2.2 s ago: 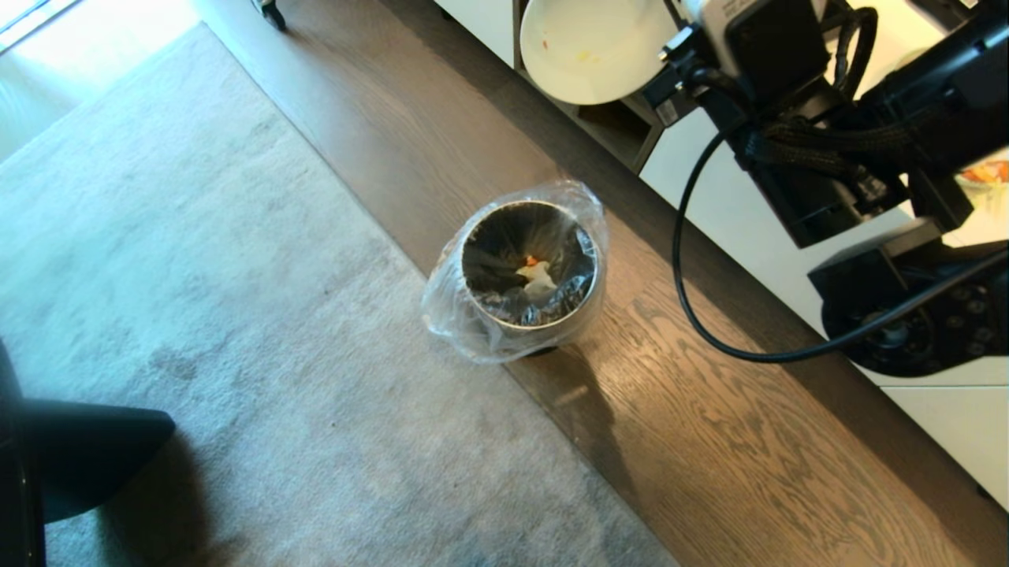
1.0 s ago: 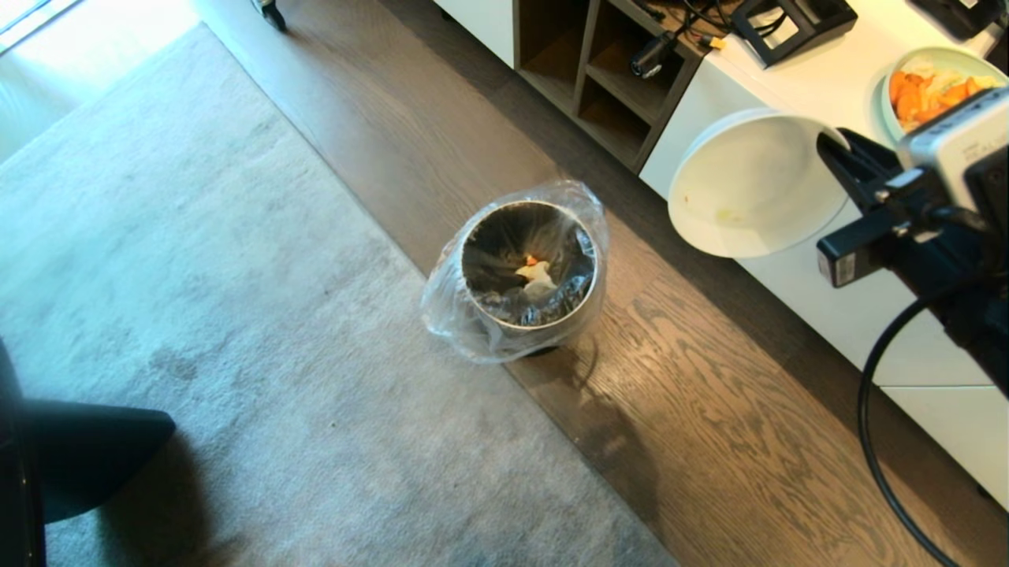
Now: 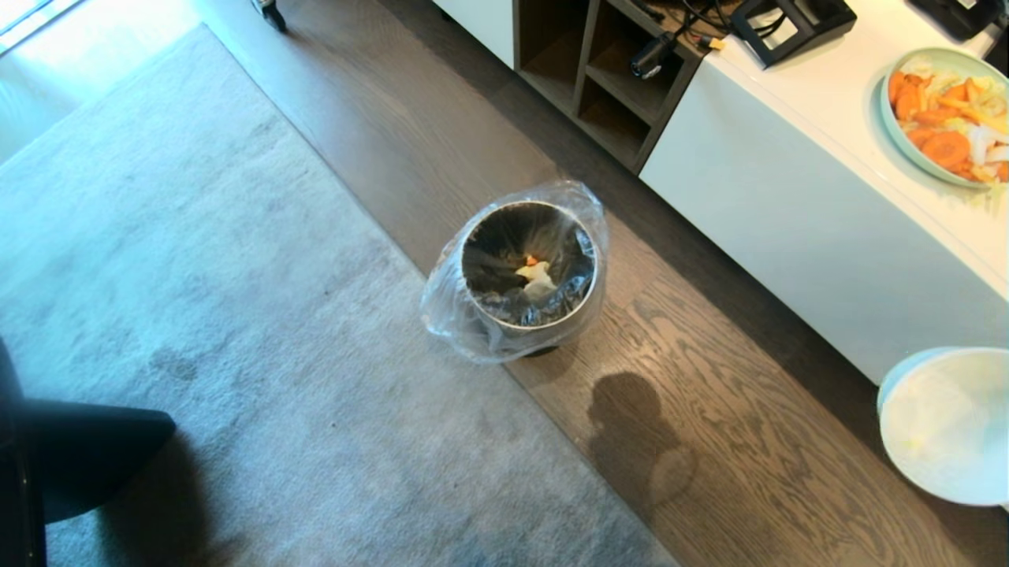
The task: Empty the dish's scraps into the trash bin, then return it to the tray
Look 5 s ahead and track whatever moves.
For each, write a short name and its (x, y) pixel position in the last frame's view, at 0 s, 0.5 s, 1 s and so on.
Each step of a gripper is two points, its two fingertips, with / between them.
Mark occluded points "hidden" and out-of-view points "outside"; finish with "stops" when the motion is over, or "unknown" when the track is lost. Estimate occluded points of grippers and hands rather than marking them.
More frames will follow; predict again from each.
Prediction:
white bowl: (966, 425) (971, 541) (974, 565) (964, 565) (962, 565) (972, 565) stops

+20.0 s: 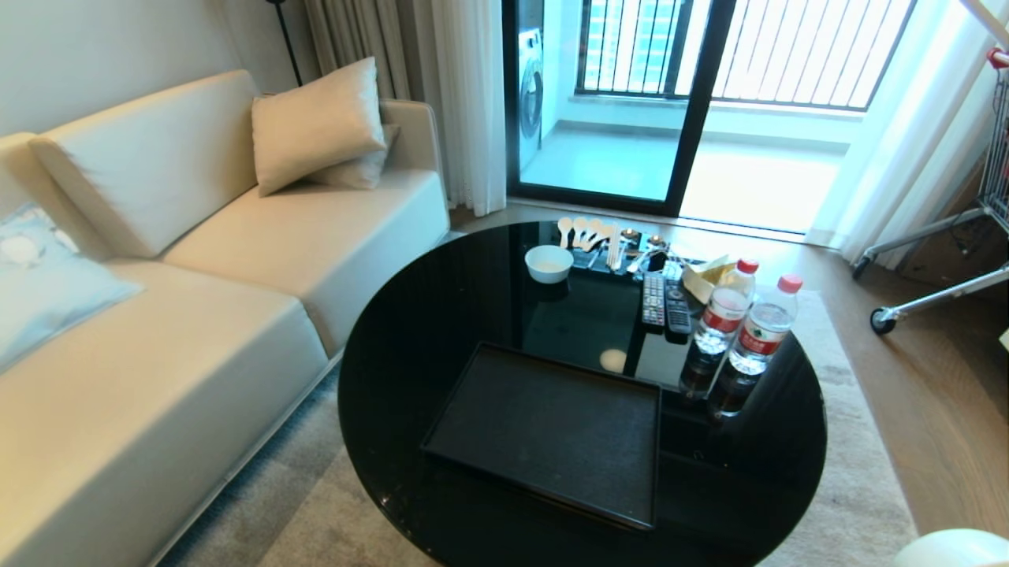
white bowl: (981, 565) (998, 565) (938, 522) (805, 430) (683, 409) (629, 414) (581, 418) (567, 412) (568, 413) stops
robot's right gripper: outside outside (1007, 498)/outside (831, 379)/(833, 378) (700, 390)/(701, 389) (640, 398)/(641, 398) (614, 411)/(615, 411) (600, 405)/(601, 405) (601, 406)/(603, 406) (606, 407)/(608, 407) (603, 408)/(613, 409)

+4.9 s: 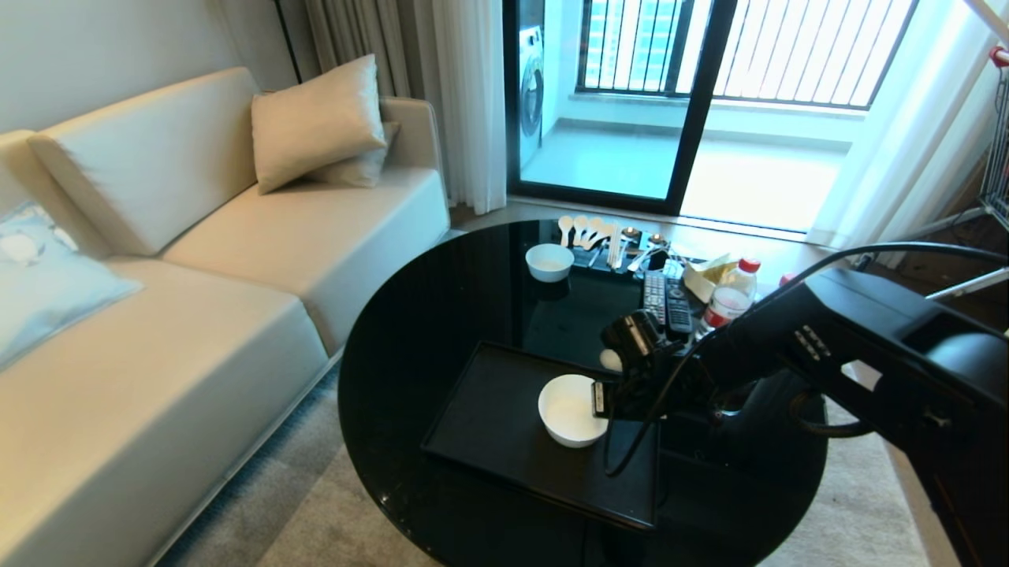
robot's right gripper: (606, 409)/(610, 409) (588, 394)/(624, 396) (585, 370)/(635, 374) (606, 355)/(666, 357) (671, 352)/(715, 352) (746, 371)/(748, 371) (822, 412)/(825, 412) (921, 485)/(923, 485) outside outside outside

